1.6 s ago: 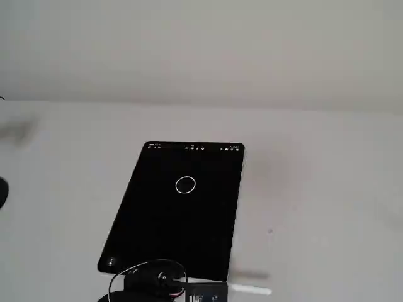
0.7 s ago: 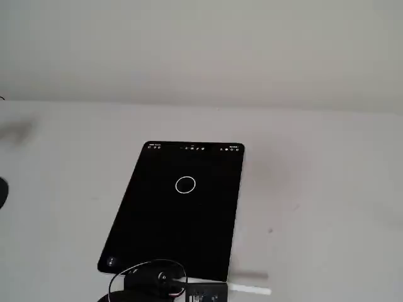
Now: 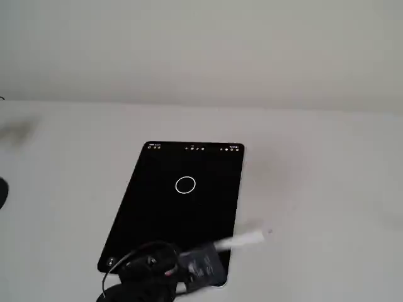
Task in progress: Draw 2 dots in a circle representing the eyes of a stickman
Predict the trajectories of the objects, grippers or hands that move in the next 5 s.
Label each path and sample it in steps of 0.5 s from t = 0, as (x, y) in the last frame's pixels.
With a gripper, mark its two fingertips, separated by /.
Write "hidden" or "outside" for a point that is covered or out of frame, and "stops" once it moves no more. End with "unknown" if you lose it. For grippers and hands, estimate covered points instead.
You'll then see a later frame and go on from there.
white stylus: (215, 246) (185, 185) (169, 148) (173, 146) (178, 143) (180, 142) (180, 142) (179, 142) (182, 141) (187, 140) (190, 140)
black robot gripper: (178, 259)/(176, 252) (173, 208)/(168, 205) (173, 176)/(165, 176) (178, 174)/(171, 174) (184, 171)/(176, 171) (187, 169)/(179, 170) (186, 169)/(179, 170) (186, 169)/(178, 170) (188, 169)/(181, 169) (191, 168)/(184, 168) (194, 168)/(187, 168)

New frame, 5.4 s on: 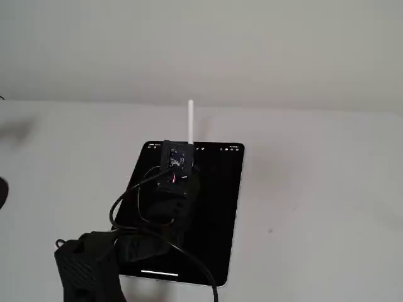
white stylus: (191, 142) (190, 142) (190, 142) (190, 141) (193, 149) (195, 172) (198, 202) (201, 255) (210, 276) stops
black robot gripper: (195, 169)/(188, 169) (195, 169)/(187, 169) (194, 169)/(187, 169) (193, 169)/(186, 168) (186, 174)/(179, 172) (168, 189)/(165, 184) (155, 212)/(154, 204) (162, 260)/(161, 253) (171, 278)/(171, 271) stops

